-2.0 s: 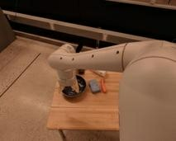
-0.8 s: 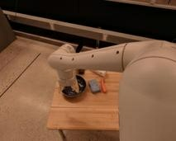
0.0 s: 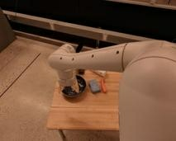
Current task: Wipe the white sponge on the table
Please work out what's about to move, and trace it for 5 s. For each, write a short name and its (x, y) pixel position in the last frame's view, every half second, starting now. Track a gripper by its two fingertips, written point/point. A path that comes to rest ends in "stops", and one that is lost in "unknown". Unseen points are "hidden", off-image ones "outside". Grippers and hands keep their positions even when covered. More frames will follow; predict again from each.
robot's right gripper: (61, 93)/(78, 91) (61, 93)/(78, 91) (60, 85)/(77, 85) (61, 82)/(77, 82) (69, 80)/(85, 81) (78, 71)/(93, 74) (83, 66)/(97, 70) (83, 66)/(96, 70) (87, 64)/(100, 66) (80, 69)/(92, 67) (79, 72)/(90, 68)

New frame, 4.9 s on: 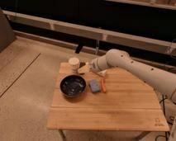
robot's right gripper: (78, 71)/(89, 68) (84, 75)/(96, 70) (82, 74)/(93, 71) (88, 74)/(100, 72) (86, 78)/(98, 75) (85, 81)/(98, 78) (87, 82)/(99, 79) (86, 84)/(98, 81) (88, 83)/(100, 80) (88, 82)/(100, 80) (90, 82)/(103, 80)

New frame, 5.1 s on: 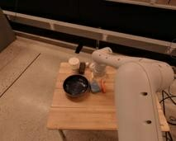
black bowl: (76, 86) (76, 86) (75, 86) (74, 86) (73, 86) (73, 86) (73, 86) (73, 86) (73, 86) (72, 86) (71, 86)
gray sponge: (95, 86) (95, 86) (95, 86) (95, 86) (95, 86) (95, 86) (95, 86) (95, 86) (95, 87) (93, 87) (89, 85)
robot's right gripper: (91, 82)/(103, 80) (90, 84)/(102, 82) (88, 85)/(101, 83) (86, 84)/(98, 82) (87, 85)/(99, 83) (88, 86)/(99, 84) (88, 86)/(98, 84) (87, 87)/(98, 84) (88, 87)/(96, 85) (90, 86)/(94, 85) (85, 84)/(89, 82)

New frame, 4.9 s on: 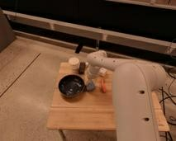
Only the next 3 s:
black bowl: (71, 86) (69, 87) (66, 88) (64, 89) stops
gray sponge: (90, 85) (86, 83) (81, 80) (80, 77) (89, 74) (95, 71) (96, 71)
robot's right gripper: (87, 84)/(91, 83) (82, 86)/(86, 85) (82, 86)/(86, 84) (76, 74)/(81, 74) (90, 69)/(94, 70) (93, 72)/(97, 72) (98, 70)/(103, 70)

